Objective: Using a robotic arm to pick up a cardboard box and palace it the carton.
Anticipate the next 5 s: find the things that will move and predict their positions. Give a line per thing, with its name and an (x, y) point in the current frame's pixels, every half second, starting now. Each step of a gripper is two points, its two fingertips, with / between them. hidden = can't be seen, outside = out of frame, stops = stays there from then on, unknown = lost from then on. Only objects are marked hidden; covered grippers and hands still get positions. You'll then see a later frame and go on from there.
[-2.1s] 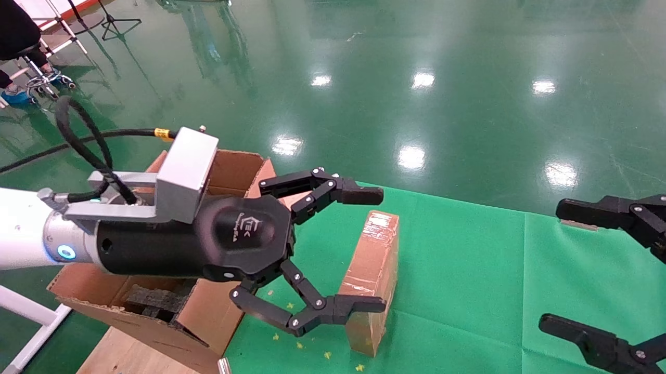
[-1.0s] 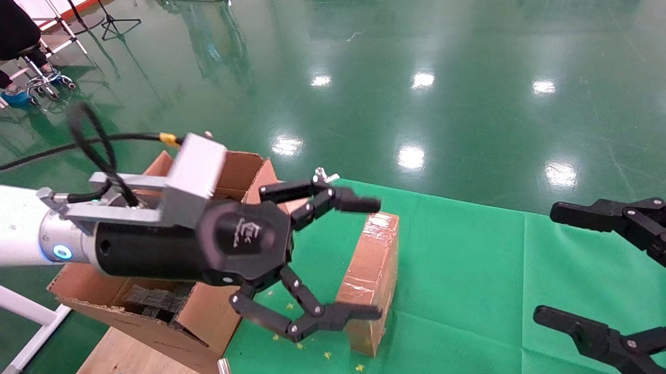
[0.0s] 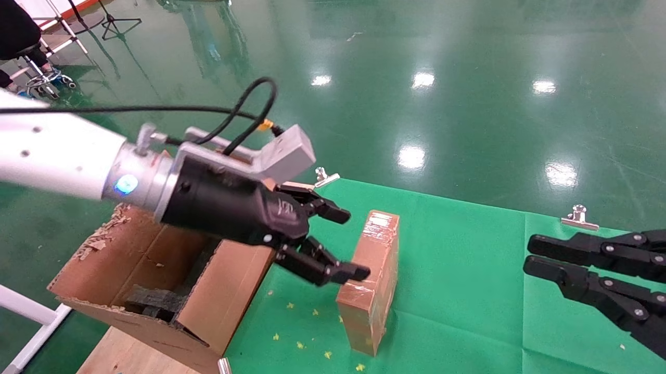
small taped cardboard box: (369, 282) (369, 282) (369, 282) (369, 282) (369, 282) (369, 282) (369, 282) (370, 282) (371, 247) (305, 112) (185, 111)
robot's left gripper: (365, 278)/(354, 228) (368, 274)/(350, 233) (382, 270)/(351, 242) (394, 267)/(359, 239) (401, 273)/(365, 245) (405, 277)/(368, 249) (402, 276)/(369, 251) (396, 273)/(375, 258) (392, 211)/(384, 206) (284, 69)/(278, 66) (165, 108)/(160, 106)
robot's right gripper: (629, 298)/(632, 274) (629, 288)/(630, 282) (629, 288)/(630, 282) (629, 288)/(630, 282) (629, 288)/(630, 282) (629, 292)/(631, 279) (632, 310)/(638, 264) (647, 339)/(656, 249) (661, 357)/outside stops

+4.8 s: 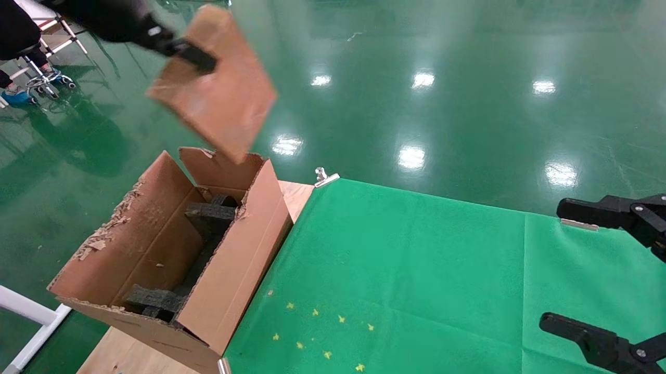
small taped cardboard box: (214, 83) (140, 154) (135, 201) (135, 232) (141, 241) (147, 250) (153, 247) (159, 251) (165, 258) (165, 259) (170, 262)
robot's left gripper: (200, 80)/(194, 77) (136, 153)/(131, 151) (120, 195)/(115, 193) (121, 217)/(116, 216) (128, 233)/(125, 231) (141, 243)/(138, 242) (148, 234)/(145, 233) (158, 241)/(156, 240) (165, 246)/(162, 245) (166, 246)/(161, 244) (172, 240)/(155, 234)

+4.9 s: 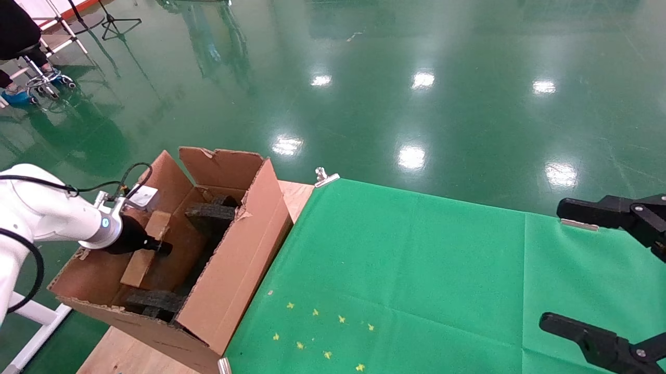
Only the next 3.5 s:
small taped cardboard box: (165, 260) (187, 270) stops
robot's left gripper: (170, 243)/(156, 238) (192, 193)/(166, 187) (258, 109)/(231, 114) (283, 94)/(259, 103) (322, 116)/(299, 115) (355, 149)/(336, 130) (375, 203)/(362, 155) (380, 289)/(379, 201)

